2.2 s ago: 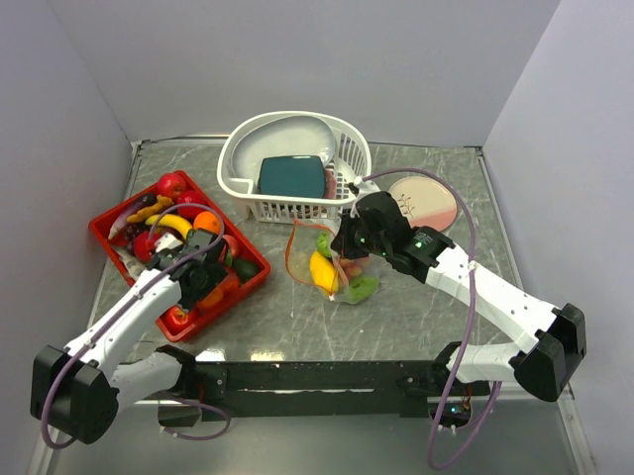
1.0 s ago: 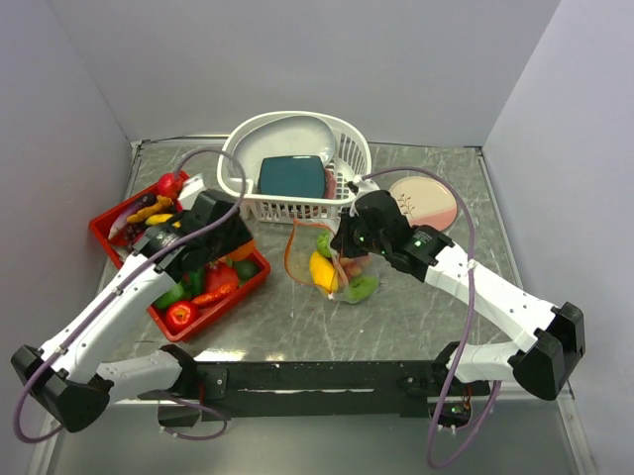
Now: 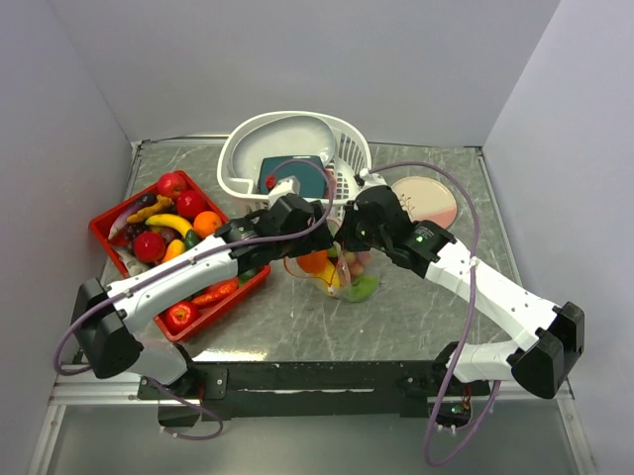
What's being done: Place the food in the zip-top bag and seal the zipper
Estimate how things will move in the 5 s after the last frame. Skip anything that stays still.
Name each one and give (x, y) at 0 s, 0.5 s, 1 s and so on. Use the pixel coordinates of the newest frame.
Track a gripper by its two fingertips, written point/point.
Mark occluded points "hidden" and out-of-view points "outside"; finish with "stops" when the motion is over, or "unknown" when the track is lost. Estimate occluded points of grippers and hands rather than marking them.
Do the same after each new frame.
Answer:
dark green avocado: (245, 268) (245, 268) (245, 268) (245, 268) (243, 266) (244, 258) (276, 252) (324, 259) (334, 257) stops
peach: hidden (225, 248) hidden hidden hidden hidden (240, 268) stops
orange: (207, 224) hidden hidden (207, 224) (207, 223) hidden hidden hidden (225, 247) hidden hidden
robot's left gripper: (298, 247)/(331, 239) (222, 232)/(247, 215) (225, 273)/(247, 259) (233, 279)/(253, 266) (232, 276)/(250, 265) (225, 262)/(244, 252) (268, 246)/(288, 239) (315, 257)/(335, 252) (312, 255)/(345, 248) (283, 241)/(306, 232) (221, 266)/(244, 249)

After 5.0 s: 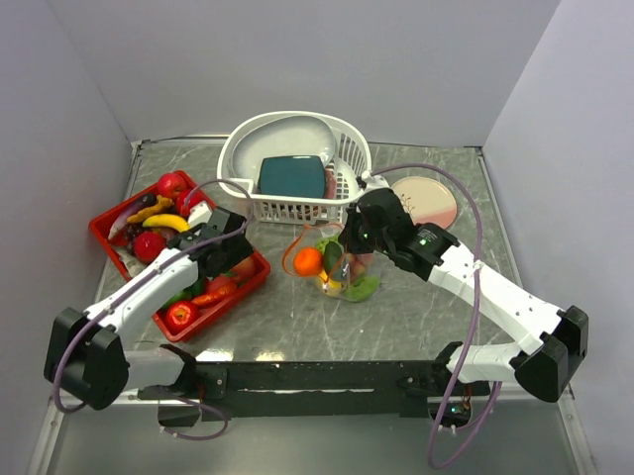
clear zip-top bag with orange zipper: (333, 262) (333, 262) (333, 262) (333, 262) (334, 262) (335, 261) (336, 260) (338, 261) (344, 255) (352, 243) (347, 247)
orange: (308, 261) (308, 261) (308, 261) (308, 261) (310, 261) (310, 260) (311, 259) (312, 262) (322, 257) (340, 243) (336, 246)
dark green avocado: (333, 257) (333, 257) (333, 257) (333, 257) (337, 261) (342, 264) (346, 267) (350, 268) (354, 265) (360, 257) (354, 260)
peach: (241, 269) (242, 267) (253, 241) (302, 237) (321, 239) (327, 242) (333, 244) (334, 246) (344, 242) (363, 229) (359, 231)
yellow mango: (328, 278) (328, 278) (328, 278) (328, 278) (330, 278) (331, 277) (332, 277) (333, 278) (337, 276) (340, 268) (337, 272)
bumpy light green fruit: (328, 247) (328, 247) (328, 247) (330, 247) hidden hidden hidden hidden hidden (347, 230) (341, 234)
robot's left gripper: (221, 268)/(245, 252) (234, 268)/(244, 261) (242, 244)/(257, 237) (290, 237)/(305, 233) (319, 249)/(333, 246) (316, 244)/(344, 239) (300, 237)/(327, 232) (276, 267)/(295, 263) (305, 260)/(305, 260) (338, 228)/(338, 228) (332, 243)/(332, 243)
robot's right gripper: (340, 238)/(340, 238) (340, 239)/(340, 239) (340, 239)/(340, 239) (340, 237)/(340, 237) (342, 237)/(342, 237) (344, 236)/(344, 236) (344, 236)/(344, 236) (345, 236)/(345, 236) (348, 236)/(348, 236) (369, 227)/(369, 227) (362, 230)/(362, 230)

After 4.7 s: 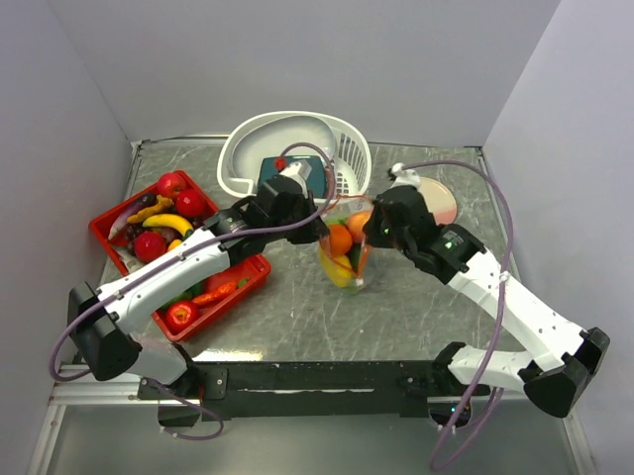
clear zip-top bag with orange zipper: (347, 240) (347, 253) (345, 260) stops
orange: (337, 240) (335, 252) (330, 258) (325, 260) stops
dark green avocado: (355, 255) (354, 264) (352, 267) (350, 268) (350, 268) (350, 268) (350, 268) (350, 268) (350, 268) hidden hidden
peach: (361, 227) (358, 234) (355, 239) stops
orange: hidden hidden hidden (228, 251) (228, 251) (228, 251) (227, 250) (233, 230) (297, 227) (338, 260) (347, 270)
yellow mango: (336, 266) (337, 277) (337, 284) (337, 287) (337, 287) (337, 287) (337, 287) (337, 287) (337, 287) (339, 288) (342, 287)
bumpy light green fruit: (341, 230) (341, 237) (339, 243) (337, 248) (337, 248) (337, 248) (337, 248) (337, 248) (337, 248) hidden hidden
oblong light green vegetable: (354, 280) (361, 291) (364, 295) stops
robot's left gripper: (328, 231)/(328, 231) (332, 255)/(332, 255) (298, 242)/(322, 238) (221, 257)/(243, 241) (193, 292)/(215, 270) (207, 263)/(229, 241) (217, 255)/(233, 242) (214, 239)/(232, 227) (282, 227)/(302, 223) (329, 251)/(349, 250) (336, 269)/(357, 270)

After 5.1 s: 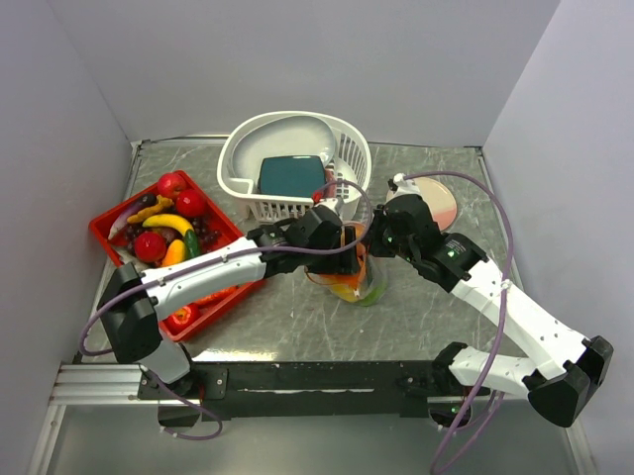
clear zip-top bag with orange zipper: (347, 262) (347, 262) (347, 262) (349, 262) (345, 266) (348, 265) (352, 264) (353, 264) (354, 264) (359, 263) (364, 262)
orange: (325, 264) (326, 263) (327, 262) (330, 261) (331, 259) (335, 259) (337, 259) (338, 259) (340, 259) (347, 255) (354, 252)
peach: (353, 240) (353, 241) (352, 242) (353, 242) (355, 245) (360, 246) (365, 245) (364, 246) (366, 246) (374, 245) (381, 245)
orange: (348, 271) (347, 273) (346, 275) (349, 279) (345, 284) (351, 286) (356, 285) (356, 286) (358, 285) (362, 283) (365, 282)
bumpy light green fruit: hidden (339, 247) (339, 247) hidden (341, 245) (343, 246) (347, 246) (348, 247) (349, 246) (356, 244) (364, 243)
oblong light green vegetable: (369, 294) (369, 294) (369, 294) (369, 294) (359, 299) (355, 301) (356, 301) (357, 301) (358, 300) stops
robot's left gripper: (332, 268)/(358, 269) (311, 245)/(331, 246) (294, 270)/(315, 271) (315, 273)/(315, 273) (328, 250)/(328, 250) (329, 255)/(329, 255) (334, 253)/(334, 253) (335, 253)/(335, 253) (339, 253)/(339, 253) (348, 247)/(348, 247) (357, 242)/(357, 242)
robot's right gripper: (363, 238)/(363, 238) (363, 238)/(363, 238) (363, 238)/(363, 238) (364, 240)/(364, 240) (352, 251)/(352, 251) (349, 253)/(362, 251) (367, 298)/(374, 297) (366, 307)/(377, 305) (362, 307)/(372, 305) (367, 302)/(371, 302) (368, 300)/(373, 299)

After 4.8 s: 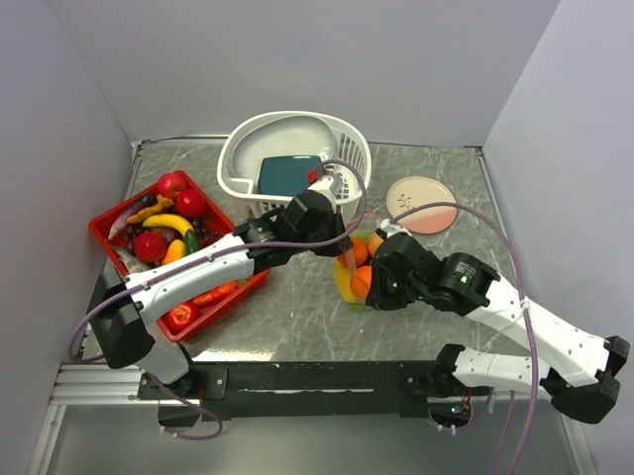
orange: (353, 252) (357, 251) (356, 252) (347, 253) (342, 251) (343, 247) (341, 248) (342, 251) stops
peach: (379, 244) (383, 245) (383, 245) (374, 242) (367, 239) hidden hidden hidden hidden hidden hidden
orange: (365, 282) (367, 281) (367, 281) (364, 278) (359, 273) (353, 266) (350, 264) (351, 265) (352, 269) (353, 271) (355, 273)
yellow mango: (346, 283) (348, 281) (349, 281) (346, 283) (342, 281) (336, 275) (334, 272) hidden hidden hidden hidden
bumpy light green fruit: (362, 243) (366, 242) (367, 242) (356, 243) (349, 243) hidden hidden (352, 248) (353, 249) (355, 250) hidden
oblong light green vegetable: (362, 299) (363, 299) (363, 299) (365, 301) (361, 303) (350, 305) (348, 307) (349, 310) (349, 311) stops
robot's left gripper: (352, 245)/(352, 245) (358, 244)/(358, 244) (359, 244)/(359, 244) (342, 242)/(361, 247) (323, 255)/(332, 259) (332, 271)/(341, 277) (338, 274)/(350, 282) (348, 271)/(357, 277) (353, 277)/(353, 277) (356, 284)/(356, 284) (352, 288)/(357, 292)
robot's right gripper: (369, 301)/(371, 300) (369, 299)/(375, 298) (372, 296)/(377, 296) (373, 292)/(374, 292) (361, 280)/(363, 280) (351, 261)/(353, 261) (350, 261)/(351, 261) (350, 265)/(351, 266) (352, 267)/(353, 267) (355, 268)/(356, 268) (357, 262)/(359, 262)

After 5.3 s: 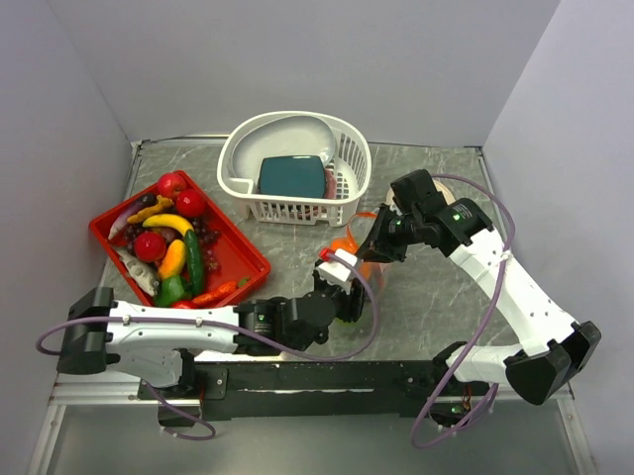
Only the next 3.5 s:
clear zip-top bag with orange zipper: (359, 268) (359, 267) (364, 268) (372, 271) (368, 277) (399, 269) (385, 268) (358, 284)
orange: (345, 251) (346, 251) (353, 247) (364, 243) (364, 252) (393, 249) (379, 247) (337, 275)
dark green avocado: (365, 291) (366, 288) (367, 287) (368, 288) (361, 296) (397, 287) (390, 289) (378, 287)
peach: hidden hidden hidden (389, 261) (385, 272) (418, 265) (403, 264) (362, 265)
orange: (357, 268) (357, 266) (356, 267) (353, 270) (346, 278) (381, 279) (364, 285) (367, 306)
yellow mango: hidden (337, 267) (340, 266) (345, 264) (342, 269) (372, 267) (364, 268) (351, 297)
bumpy light green fruit: hidden hidden hidden hidden (386, 255) (412, 246) (397, 243) hidden
oblong light green vegetable: (349, 314) hidden hidden (351, 300) (338, 306) (378, 298) (372, 297) hidden
robot's left gripper: (350, 275)/(369, 286) (352, 270)/(357, 272) (352, 277)/(352, 277) (334, 283)/(334, 283) (322, 289)/(322, 289) (329, 304)/(329, 304) (316, 288)/(320, 289) (268, 254)/(295, 251)
robot's right gripper: (357, 256)/(359, 257) (357, 256)/(359, 257) (361, 255)/(362, 256) (386, 235)/(387, 236) (415, 225)/(416, 226) (437, 220)/(438, 221) (397, 219)/(398, 220) (330, 236)/(354, 241)

